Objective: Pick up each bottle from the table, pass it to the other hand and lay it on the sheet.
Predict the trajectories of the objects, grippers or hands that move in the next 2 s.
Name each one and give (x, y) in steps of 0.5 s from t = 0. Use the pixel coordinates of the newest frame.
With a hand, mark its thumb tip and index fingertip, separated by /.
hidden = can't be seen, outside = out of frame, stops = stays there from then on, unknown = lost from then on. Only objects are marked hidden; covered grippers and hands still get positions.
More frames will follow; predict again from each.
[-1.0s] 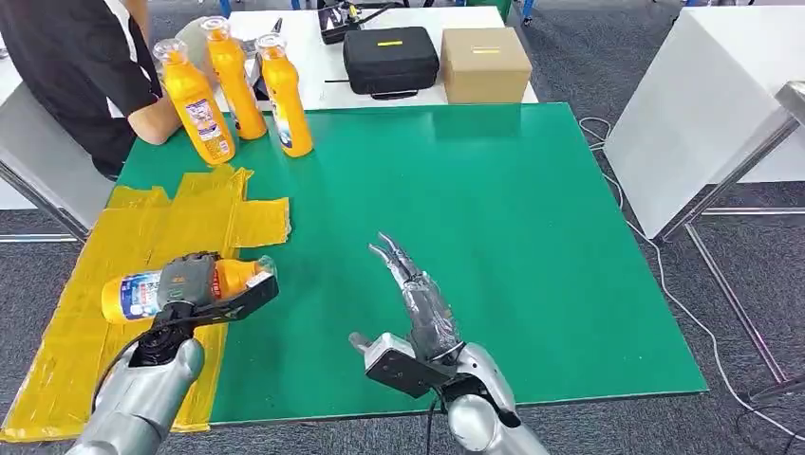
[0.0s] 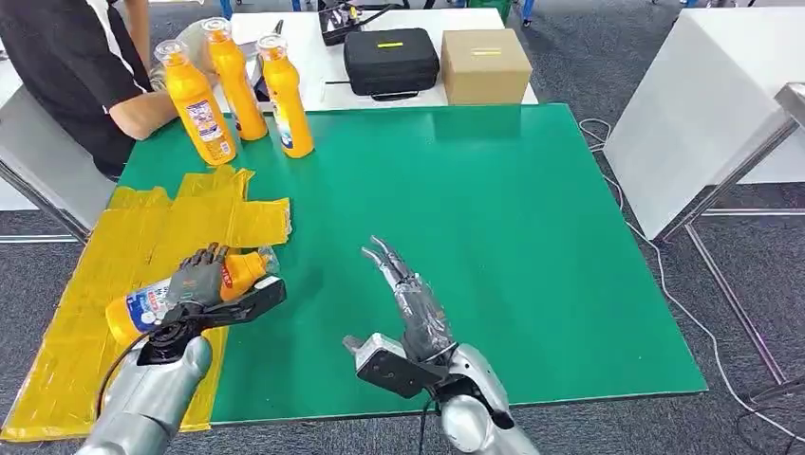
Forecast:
orange juice bottle: (185, 294) (184, 294) (184, 294) (183, 291) (134, 192)
left robot hand: (234, 299)/(224, 246) (255, 293)/(244, 236) (276, 288)/(264, 226) (281, 353)/(270, 267) (300, 380)/(274, 286)
right robot hand: (346, 341)/(364, 250) (355, 340)/(381, 250) (364, 339)/(399, 250) (387, 356)/(424, 265) (397, 362)/(435, 270)
human hand on the left: outside outside (176, 254)/(170, 278) (175, 265)/(177, 291) (138, 170)/(135, 218)

